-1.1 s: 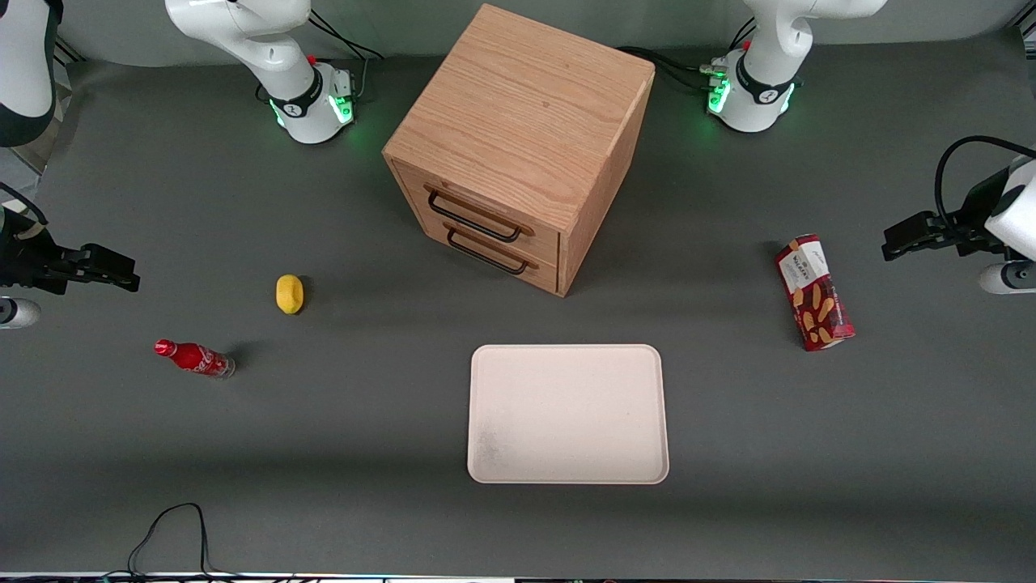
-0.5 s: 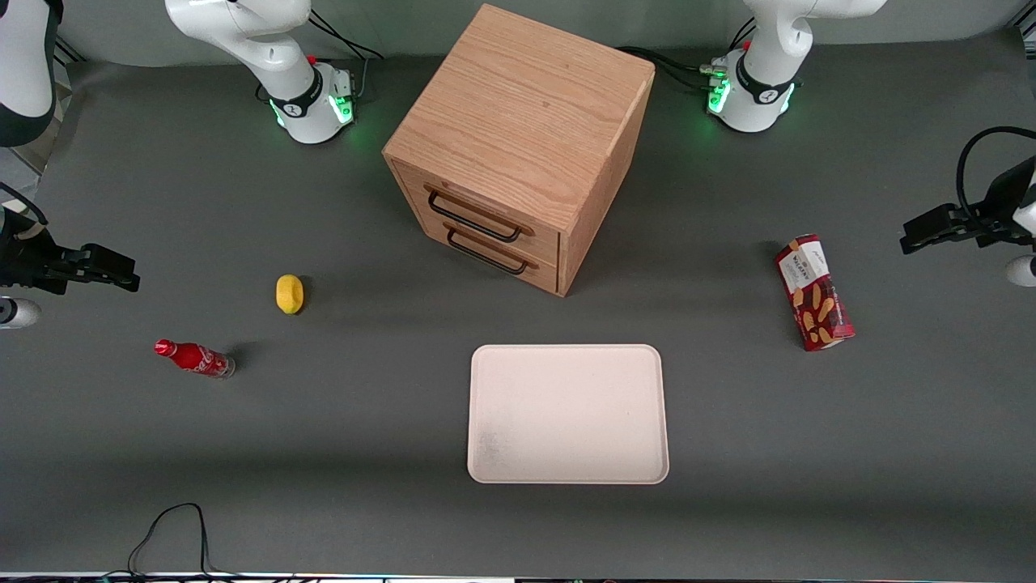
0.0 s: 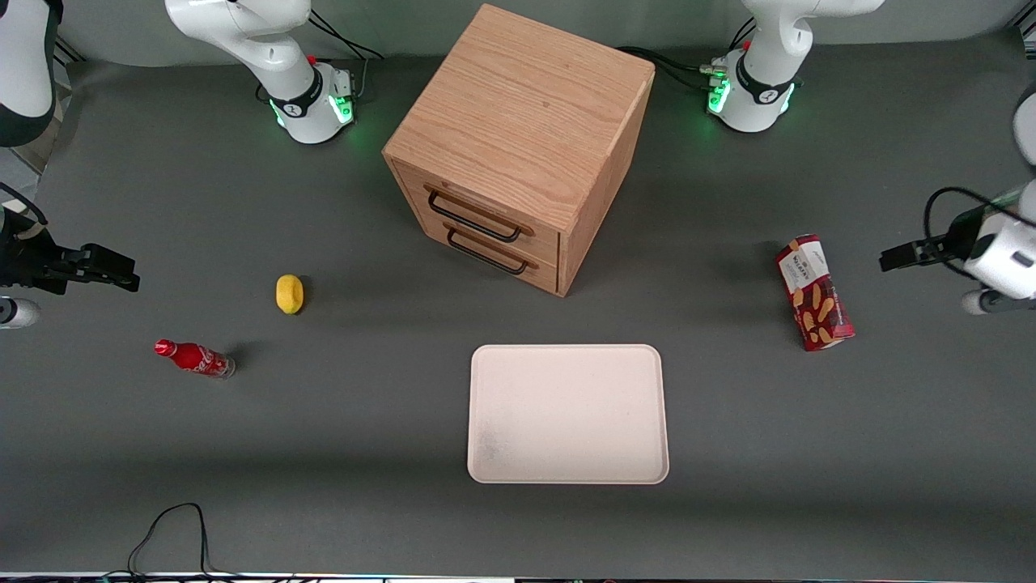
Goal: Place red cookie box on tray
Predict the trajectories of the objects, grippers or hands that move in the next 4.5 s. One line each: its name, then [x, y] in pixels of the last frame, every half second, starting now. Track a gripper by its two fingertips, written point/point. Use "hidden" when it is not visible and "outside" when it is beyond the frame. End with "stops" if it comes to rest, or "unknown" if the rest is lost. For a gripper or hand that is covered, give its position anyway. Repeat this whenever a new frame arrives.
red cookie box: [814, 293] [814, 293] [814, 293] [823, 298] [821, 314] [760, 342] [690, 383] [646, 408] stops
gripper: [888, 263]/[946, 253] [837, 284]/[885, 275] [804, 287]/[839, 281] [815, 290]/[817, 290] [847, 307]/[849, 307] [747, 343]/[749, 343] [660, 397]/[662, 397] [642, 407]/[654, 406] [692, 402]/[743, 394] [843, 285]/[907, 275]

